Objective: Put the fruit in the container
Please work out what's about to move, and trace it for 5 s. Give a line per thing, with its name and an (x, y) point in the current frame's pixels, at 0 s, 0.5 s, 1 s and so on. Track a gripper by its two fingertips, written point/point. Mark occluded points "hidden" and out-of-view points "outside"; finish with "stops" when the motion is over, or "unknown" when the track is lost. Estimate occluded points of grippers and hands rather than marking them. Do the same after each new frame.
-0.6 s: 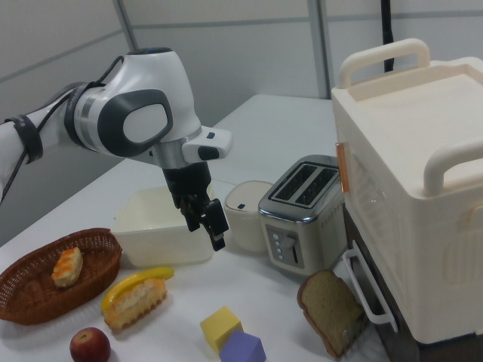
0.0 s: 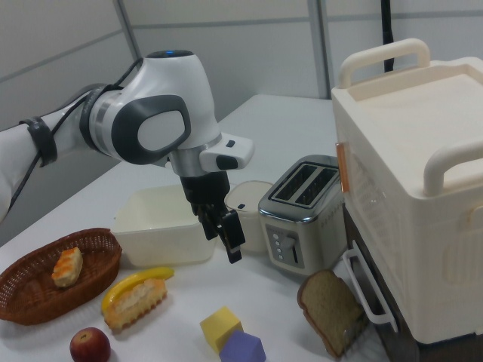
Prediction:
red apple: (91, 346) (91, 346) (91, 346) (91, 346) (91, 346) (91, 346) (91, 345) (97, 307) (110, 232) (136, 230) (162, 231)
gripper: (236, 260)/(214, 239) (240, 265)/(218, 244) (220, 280)/(193, 263) (171, 283)/(138, 277) (133, 296)/(97, 294) (106, 321)/(70, 323) (111, 346)/(77, 349) (115, 330)/(85, 333) (132, 233)/(105, 234) (176, 197)/(160, 194) (187, 222)/(175, 217)

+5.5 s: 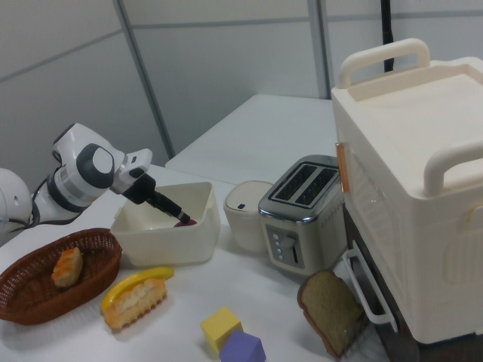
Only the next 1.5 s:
gripper: (187, 220)/(174, 214) (186, 183)/(174, 171) (193, 215)/(171, 201) (216, 241)/(186, 225)

